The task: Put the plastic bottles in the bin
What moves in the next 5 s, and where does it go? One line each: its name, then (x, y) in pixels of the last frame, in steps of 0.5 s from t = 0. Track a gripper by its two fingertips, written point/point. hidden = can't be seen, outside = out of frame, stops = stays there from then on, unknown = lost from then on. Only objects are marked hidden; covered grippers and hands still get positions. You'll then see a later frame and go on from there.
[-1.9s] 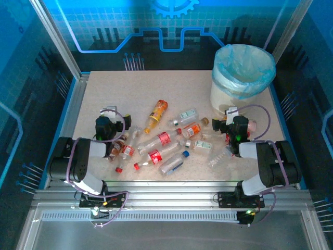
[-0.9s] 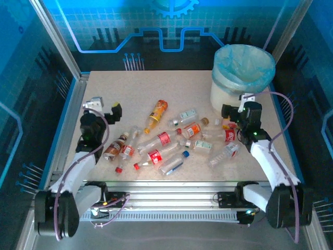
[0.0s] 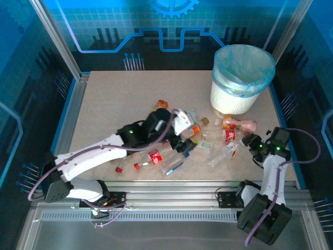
clear bottle with white label: (224, 154) (224, 154) (224, 154) (224, 154) (225, 154) (229, 153) (231, 152) (232, 131) (228, 83) hidden hidden
robot's left gripper: (188, 123)/(196, 141) (207, 145)/(212, 163) (204, 149)/(208, 168) (204, 148)/(208, 167) (204, 148)/(208, 167) (204, 147)/(208, 166) (202, 144)/(208, 163) (200, 121)/(210, 140) (194, 82)/(209, 95) (189, 73)/(204, 82) (193, 75)/(208, 84)
robot's right gripper: (246, 140)/(252, 150) (244, 139)/(249, 148) (244, 140)/(248, 148) (242, 138)/(246, 147) (243, 139)/(246, 144) (248, 139)/(249, 140) (252, 133)/(253, 134) (255, 105)/(257, 106) (247, 49)/(249, 50) (240, 12)/(242, 13) (244, 7)/(246, 7)

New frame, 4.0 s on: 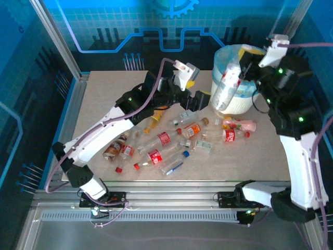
robot's left gripper: (194, 83)/(209, 95) (189, 73)/(204, 83) (193, 75)/(208, 83) (193, 76)/(208, 84) (191, 77)/(206, 86) (173, 92)/(188, 99) (151, 130)/(165, 136) (148, 138)/(161, 147) (153, 133)/(165, 145) (194, 127)/(204, 142) (206, 132)/(216, 146)
robot's right gripper: (248, 50)/(249, 51) (240, 13)/(242, 13) (244, 6)/(246, 6) (232, 24)/(242, 23) (232, 21)/(247, 21) (207, 52)/(224, 49) (195, 121)/(207, 118) (203, 134)/(215, 133) (233, 135)/(242, 140) (249, 127)/(252, 134) (250, 130)/(252, 137)

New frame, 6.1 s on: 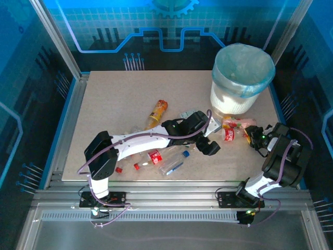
clear cola bottle with red label: (223, 135) (223, 135) (224, 133) (226, 118) (216, 85) (223, 61) (230, 63) hidden hidden hidden hidden
robot's left gripper: (208, 134)/(218, 148) (208, 134)/(218, 148) (207, 134)/(218, 148) (204, 120)/(214, 136) (188, 100)/(201, 113) (191, 88)/(205, 99) (193, 90)/(207, 100) (189, 94)/(203, 104) (184, 98)/(198, 109) (183, 100)/(196, 110) (191, 112)/(204, 125)
robot's right gripper: (247, 130)/(248, 136) (244, 131)/(245, 138) (246, 128)/(247, 133) (254, 110)/(257, 114) (235, 80)/(241, 82) (237, 3)/(246, 4) (241, 37)/(248, 36) (236, 33)/(253, 32) (242, 32)/(243, 31) (301, 67)/(307, 67) (260, 88)/(268, 89)

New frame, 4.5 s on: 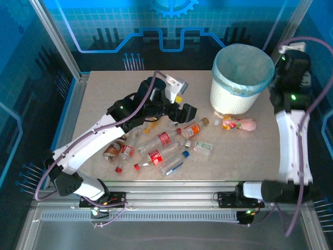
robot's left gripper: (182, 100)/(196, 110) (191, 111)/(204, 125) (175, 134)/(187, 146) (171, 144)/(184, 152) (146, 137)/(161, 141) (114, 140)/(133, 140) (98, 134)/(115, 127) (105, 132)/(120, 125) (106, 134)/(120, 128) (106, 130)/(119, 125) (102, 110)/(115, 105)
robot's right gripper: (300, 66)/(306, 66) (261, 87)/(269, 88) (228, 133)/(238, 134) (205, 140)/(215, 138) (180, 140)/(187, 134) (150, 164)/(151, 153) (136, 174)/(133, 163) (137, 171)/(134, 161) (137, 168)/(134, 161) (137, 164)/(135, 159) (137, 156)/(136, 150)

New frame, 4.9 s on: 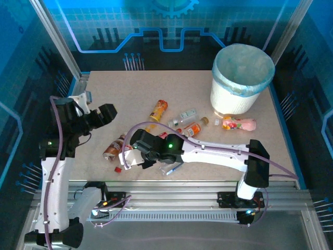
clear cola bottle with red label: (161, 154) (172, 145) (191, 115) (218, 68) (229, 55) (228, 66) (226, 71) stops
robot's left gripper: (102, 114)/(115, 109) (110, 100)/(123, 98) (131, 96)/(143, 96) (170, 87)/(183, 91) (180, 82)/(193, 88) (182, 84)/(196, 90) (183, 84)/(197, 90) (177, 91)/(191, 97) (149, 126)/(162, 132) (137, 138)/(150, 142) (126, 140)/(139, 140)
robot's right gripper: (136, 156)/(135, 150) (142, 148)/(142, 142) (167, 100)/(170, 94) (213, 24)/(220, 21) (230, 20)/(236, 19) (228, 39)/(236, 38) (232, 34)/(244, 33) (228, 39)/(240, 39) (181, 111)/(190, 108) (168, 131)/(177, 132) (144, 124)/(155, 123)

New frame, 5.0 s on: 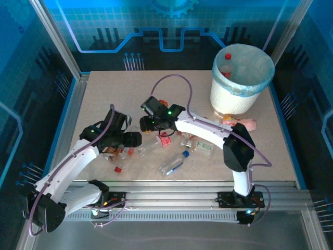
clear bottle with red label and cap: (129, 148) (129, 148) (129, 148) (130, 146) (131, 144) (129, 128) (150, 126) (159, 128) (164, 129) (180, 107) (199, 74)
robot's left gripper: (125, 140)/(139, 141) (123, 141)/(135, 142) (128, 137)/(139, 137) (130, 134)/(141, 135) (131, 134)/(142, 136) (129, 117)/(138, 119) (155, 114)/(161, 122) (165, 120)/(170, 129) (168, 119)/(173, 128) (169, 115)/(177, 132) (158, 99)/(172, 119)
robot's right gripper: (144, 124)/(154, 123) (149, 133)/(159, 131) (167, 128)/(177, 127) (174, 130)/(184, 129) (173, 129)/(183, 128) (170, 120)/(181, 119) (168, 112)/(179, 103) (165, 119)/(178, 109) (167, 116)/(183, 108) (168, 118)/(177, 112) (231, 36)/(250, 36)

